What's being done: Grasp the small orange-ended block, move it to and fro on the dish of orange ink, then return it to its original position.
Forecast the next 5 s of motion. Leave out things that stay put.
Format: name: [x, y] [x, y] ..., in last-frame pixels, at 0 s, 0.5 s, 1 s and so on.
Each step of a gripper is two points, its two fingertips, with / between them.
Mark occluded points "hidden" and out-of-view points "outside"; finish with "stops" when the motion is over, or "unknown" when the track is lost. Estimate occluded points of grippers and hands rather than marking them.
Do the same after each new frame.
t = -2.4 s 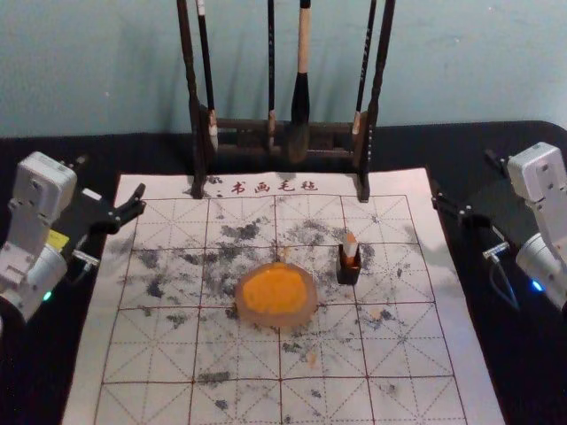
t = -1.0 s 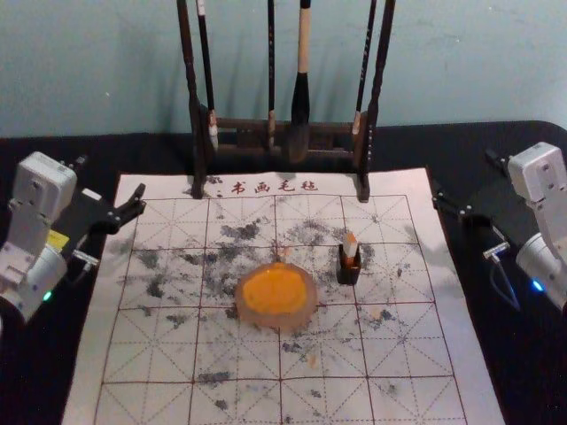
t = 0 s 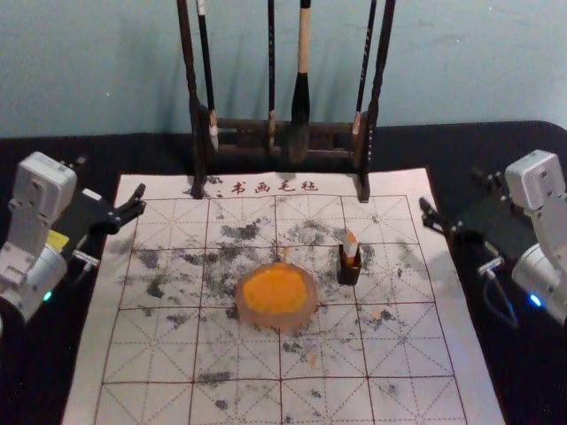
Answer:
orange-ended ink block: [349, 254] [349, 254] [349, 254] [349, 254] [349, 254] [349, 254] [349, 254] [349, 255] [348, 254] [350, 239] [345, 226]
robot's right gripper: [423, 199]/[472, 170] [377, 248]/[420, 216] [334, 252]/[377, 223] [319, 244]/[363, 218] [315, 249]/[359, 222] [315, 251]/[358, 224] [317, 249]/[355, 225] [326, 243]/[346, 230] [335, 239]/[341, 236] [336, 233]/[342, 230] [341, 198]/[347, 194]

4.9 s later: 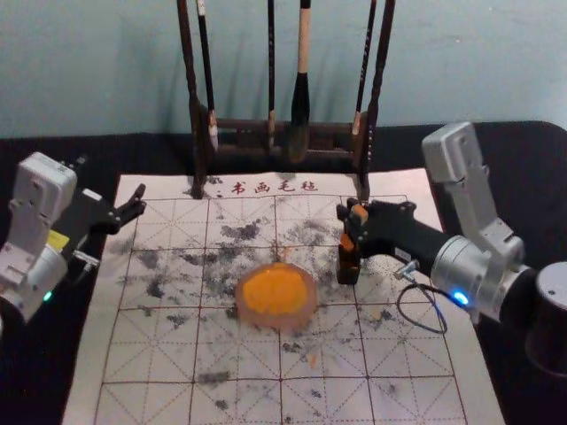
orange-ended ink block: [353, 228] [315, 218] [275, 246] [270, 259] [271, 261] [274, 264] [280, 267] [286, 271] [287, 281] [274, 280] [268, 275]
robot's right gripper: [342, 206]/[348, 202] [300, 199]/[306, 193] [258, 228]/[262, 222] [253, 243]/[257, 237] [254, 246]/[258, 240] [256, 249]/[260, 243] [262, 251]/[265, 245] [271, 257]/[274, 251] [271, 266]/[274, 260] [256, 270]/[259, 264] [244, 262]/[248, 255]

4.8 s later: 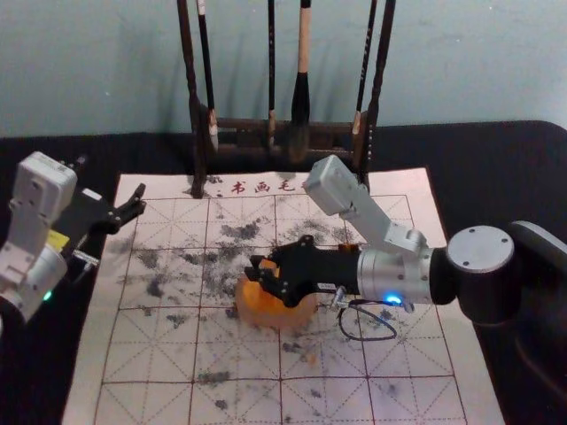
orange-ended ink block: [266, 280] [270, 269] [276, 269] [283, 277] [277, 284] [266, 281] [270, 272] [283, 265] [289, 277] [276, 286] [264, 283]
robot's right gripper: [248, 267]/[251, 261] [248, 254]/[251, 248] [265, 249]/[269, 243] [271, 261]/[275, 255] [259, 272]/[262, 266] [246, 272]/[249, 266] [249, 255]/[252, 249] [265, 250]/[269, 245] [272, 263]/[275, 257] [257, 273]/[260, 267] [244, 273]/[247, 267]

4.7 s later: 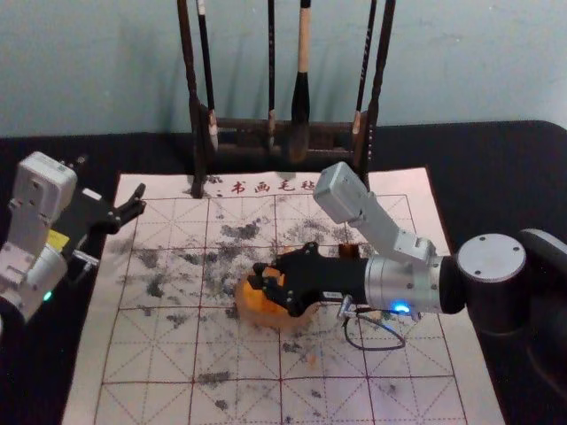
orange-ended ink block: [269, 288] [260, 280] [268, 269] [275, 256] [282, 243] [305, 239] [332, 238] [360, 237] [359, 244] [358, 244] [355, 250]
robot's right gripper: [251, 275]/[254, 268] [242, 267]/[245, 261] [250, 256]/[254, 250] [259, 253]/[262, 247] [265, 228]/[269, 222] [293, 197]/[298, 192] [338, 197]/[343, 192] [349, 216]/[355, 212] [350, 223]/[355, 219] [346, 223]/[351, 219] [344, 230]/[350, 226]

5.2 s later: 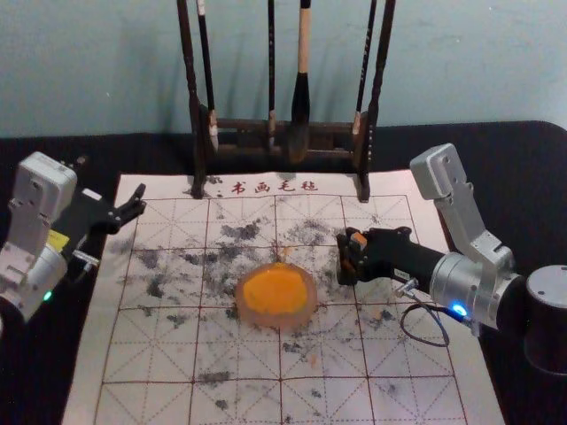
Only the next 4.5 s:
robot's right gripper: [342, 235]/[347, 231] [339, 239]/[344, 235] [339, 240]/[344, 236] [329, 244]/[350, 229] [321, 251]/[359, 223] [319, 231]/[362, 202] [365, 184]/[417, 158] [377, 207]/[428, 183] stops

